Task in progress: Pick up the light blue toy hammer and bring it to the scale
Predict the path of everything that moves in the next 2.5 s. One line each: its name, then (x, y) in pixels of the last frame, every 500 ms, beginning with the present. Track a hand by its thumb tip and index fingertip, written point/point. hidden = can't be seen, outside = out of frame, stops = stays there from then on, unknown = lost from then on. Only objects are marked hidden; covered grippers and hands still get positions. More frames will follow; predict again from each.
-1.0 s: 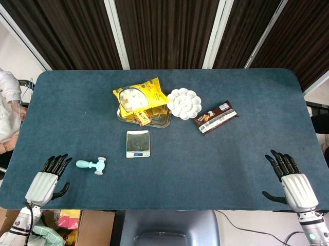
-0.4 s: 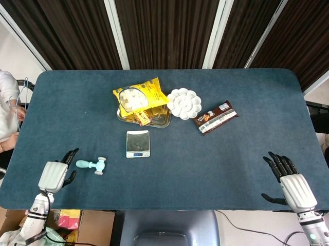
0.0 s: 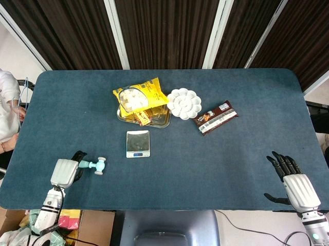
light blue toy hammer: (92, 165) (93, 162) (105, 143) (132, 139) (139, 139) (140, 139)
left robot hand: (82, 168)/(86, 154) (85, 167)/(86, 156) (99, 148)/(99, 139) (126, 144)/(127, 135) (131, 143)/(134, 134) (128, 143)/(132, 130)

